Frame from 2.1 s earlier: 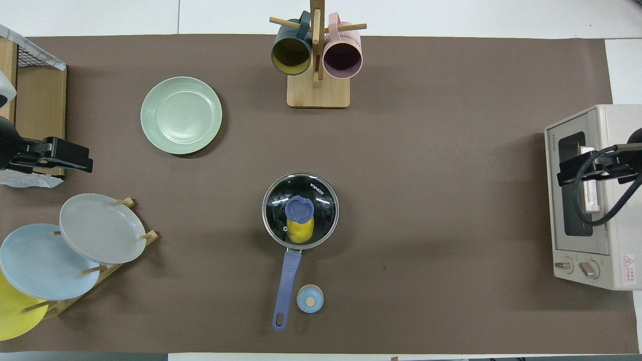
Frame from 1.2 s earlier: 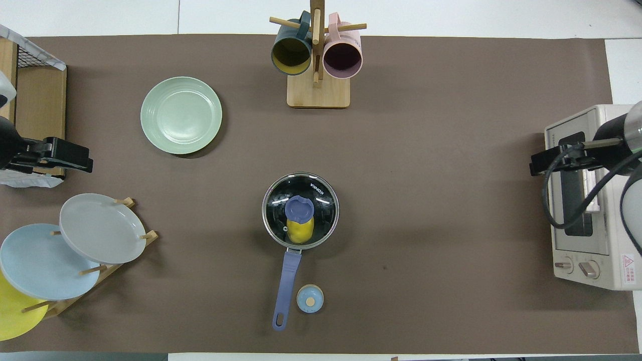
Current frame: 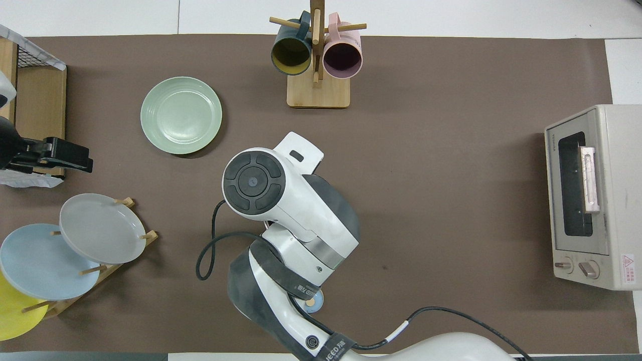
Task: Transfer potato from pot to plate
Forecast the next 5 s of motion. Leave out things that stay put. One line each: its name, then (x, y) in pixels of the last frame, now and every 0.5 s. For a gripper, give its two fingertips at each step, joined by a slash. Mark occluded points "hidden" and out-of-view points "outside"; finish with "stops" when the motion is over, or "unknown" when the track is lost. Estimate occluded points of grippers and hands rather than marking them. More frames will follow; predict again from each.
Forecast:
glass lid with blue knob: hidden hidden hidden hidden hidden (373, 178) (457, 167) (464, 178) stops
robot's left gripper: (86, 165)/(29, 166) (86, 165)/(29, 166) (86, 165)/(29, 166) (86, 165)/(29, 166) (86, 165)/(30, 166) (90, 167)/(34, 168) (140, 181)/(86, 180) (291, 202)/(248, 207) (305, 199)/(267, 206) (310, 209)/(274, 216) (314, 215)/(279, 222)
robot's right gripper: (309, 188)/(268, 195) (317, 196)/(279, 203) (318, 201)/(280, 208) (313, 202)/(286, 207) (324, 189)/(296, 194) (426, 140)/(399, 150) (473, 155)/(449, 165) (480, 167)/(458, 177) (495, 159)/(460, 173) (564, 153)/(512, 162) (582, 163)/(527, 170)

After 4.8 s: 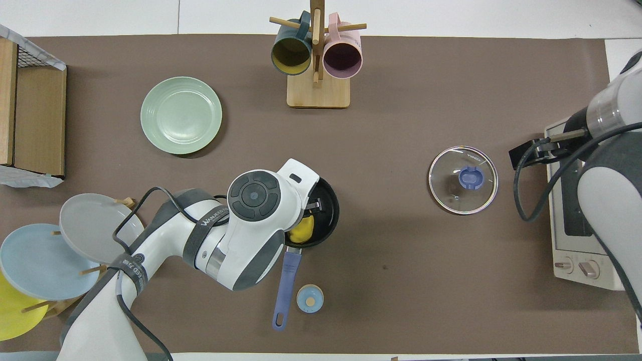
yellow potato: (300, 223) (300, 223) (300, 223) (299, 214) (212, 150) (169, 106) (179, 109) stops
robot's left gripper: (313, 212)/(277, 220) (315, 215)/(280, 222) (310, 217)/(288, 221) (309, 208)/(286, 213) (226, 138)/(198, 147) (171, 95)/(147, 99) (186, 103)/(165, 106) (188, 101)/(154, 104) (111, 91)/(62, 99) (67, 153)/(7, 161) (81, 158)/(24, 166)
robot's right gripper: (580, 160)/(525, 167) (589, 165)/(533, 170) (590, 167)/(535, 172) (594, 162)/(538, 166) (600, 162)/(544, 165) stops

